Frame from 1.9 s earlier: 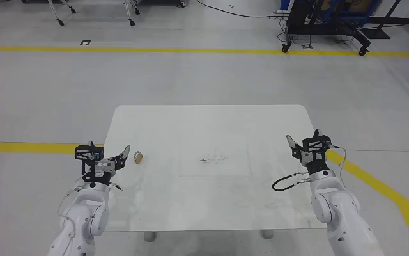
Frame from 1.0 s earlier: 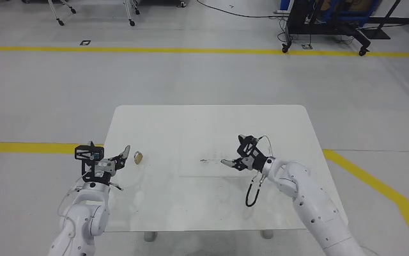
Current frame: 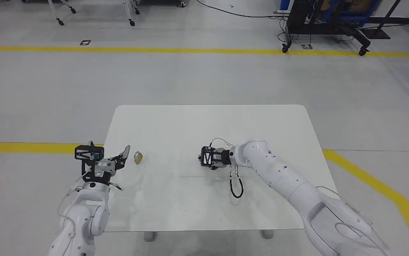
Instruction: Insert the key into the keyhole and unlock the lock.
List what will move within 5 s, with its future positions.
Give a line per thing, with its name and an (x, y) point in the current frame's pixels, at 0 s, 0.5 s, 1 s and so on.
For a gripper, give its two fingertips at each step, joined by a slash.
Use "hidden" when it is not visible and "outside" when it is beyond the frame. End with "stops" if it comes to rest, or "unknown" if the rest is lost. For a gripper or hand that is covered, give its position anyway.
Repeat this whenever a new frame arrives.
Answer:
small silver key: (204, 160) (200, 153) (219, 141) (238, 130) (227, 134) (205, 134) (198, 141) (196, 145) (193, 148) (191, 150) (193, 153)
robot's left gripper: (92, 143)/(133, 147) (92, 143)/(133, 147) (92, 143)/(133, 147) (145, 134)/(164, 133) (168, 146)/(177, 142) (183, 149)/(187, 146) (187, 150)/(192, 149) (190, 151)/(192, 151) (189, 151)/(193, 151) (190, 151)/(191, 151) (190, 150)/(190, 150)
robot's right gripper: (199, 162)/(199, 159) (197, 153)/(197, 153) (210, 146)/(210, 146) (240, 124)/(240, 124) (230, 129)/(230, 128) (206, 126)/(206, 126) (199, 135)/(199, 135) (195, 139)/(195, 139) (194, 141)/(194, 141) (191, 143)/(191, 143) (191, 143)/(191, 143)

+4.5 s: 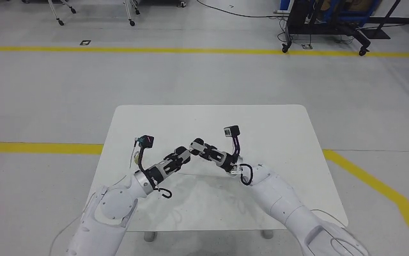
small silver key: (191, 150) (193, 153) (195, 155) (197, 157) (200, 165) (203, 173) (206, 175) (209, 172) stops
robot's left gripper: (190, 151)/(191, 151) (190, 150)/(190, 150) (186, 145)/(186, 145) (195, 158)/(195, 158) (203, 174)/(203, 174) (203, 175)/(203, 175) (204, 177)/(204, 177) (189, 166)/(198, 168) (176, 159)/(193, 168) (127, 158)/(152, 173) (137, 157)/(150, 164)
robot's right gripper: (191, 143)/(191, 143) (191, 143)/(191, 143) (199, 142)/(192, 142) (206, 159)/(205, 151) (207, 171)/(204, 167) (206, 176)/(205, 174) (206, 179)/(206, 179) (212, 170)/(211, 170) stops

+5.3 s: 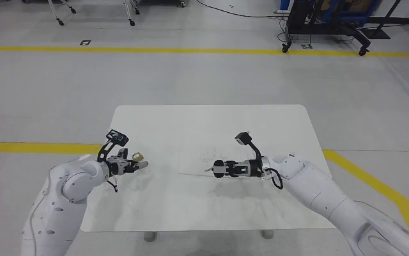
small silver key: (210, 170) (210, 170) (210, 170) (210, 170) (209, 170) (203, 148) (208, 138) (200, 138) (202, 138) (213, 136) (208, 141)
brass padlock: (138, 157) (138, 157) (138, 157) (139, 157) (145, 153) (175, 140) (185, 145) (192, 147) (191, 139) (201, 132) (206, 131)
robot's left gripper: (127, 153)/(150, 165) (123, 147)/(148, 158) (132, 151)/(143, 156) (139, 153)/(139, 153) (145, 148)/(145, 148) (175, 136)/(175, 136) (189, 141)/(189, 141) (201, 142)/(200, 141) (197, 136)/(197, 135) (204, 128)/(204, 127) (210, 123)/(209, 123)
robot's right gripper: (212, 170)/(212, 170) (212, 170)/(212, 170) (212, 170)/(212, 170) (212, 170)/(212, 170) (211, 170)/(211, 170) (206, 149)/(205, 149) (209, 139)/(209, 139) (200, 140)/(200, 140) (201, 139)/(201, 139) (217, 136)/(217, 136) (209, 141)/(209, 141)

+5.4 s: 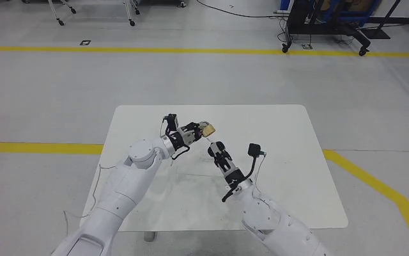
robot's right gripper: (212, 143)/(212, 143) (212, 141)/(212, 141) (212, 141)/(213, 141) (210, 141)/(210, 142) (213, 139)/(213, 139) (210, 137)/(216, 147) (228, 132)/(216, 147) (214, 136)/(211, 141) (212, 139)/(212, 139) (214, 138)/(214, 139) (222, 131)/(211, 141)

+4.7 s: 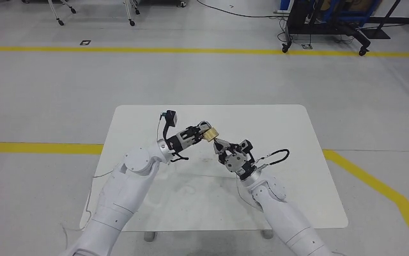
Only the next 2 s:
small silver key: (214, 140) (201, 142) (206, 148) (211, 154) (215, 158)
brass padlock: (209, 132) (199, 133) (201, 141) (203, 150) (204, 156)
robot's left gripper: (211, 125)/(211, 125) (201, 125)/(201, 125) (205, 154)/(205, 154) (193, 157)/(209, 140) (170, 114)/(194, 113)
robot's right gripper: (215, 138)/(215, 138) (229, 128)/(216, 143) (234, 128)/(220, 144) (249, 124)/(235, 138) (295, 112)/(267, 115)

